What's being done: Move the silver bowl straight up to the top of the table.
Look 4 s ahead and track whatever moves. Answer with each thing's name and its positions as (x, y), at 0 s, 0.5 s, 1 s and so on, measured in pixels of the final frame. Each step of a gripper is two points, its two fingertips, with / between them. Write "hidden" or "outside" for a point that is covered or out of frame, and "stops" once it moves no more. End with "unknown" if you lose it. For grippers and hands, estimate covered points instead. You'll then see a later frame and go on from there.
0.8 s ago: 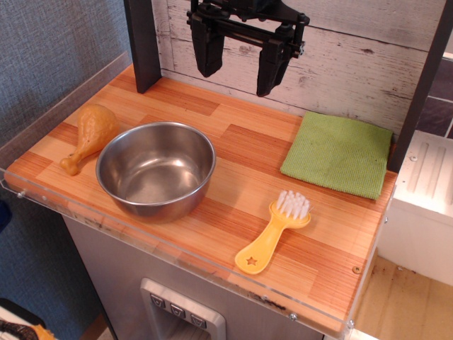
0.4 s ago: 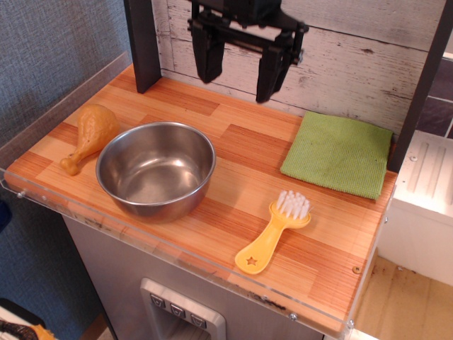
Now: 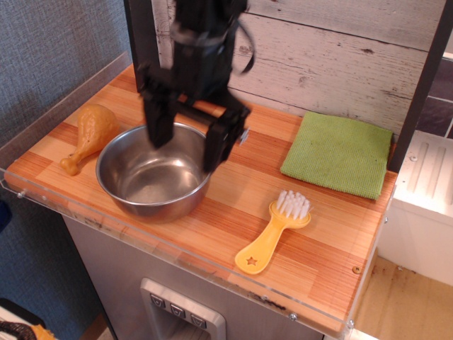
silver bowl: (156, 171) (156, 171) (157, 170) (158, 169) (162, 166) (178, 141) (194, 115) (193, 113) (192, 111)
black robot gripper: (160, 144)/(210, 170) (178, 178)/(223, 204) (190, 200)/(223, 221) (192, 205)/(205, 214) (197, 195)/(209, 203) (212, 166)/(223, 173) (227, 138)/(237, 144) (217, 135)/(235, 142) (191, 107)/(228, 117)

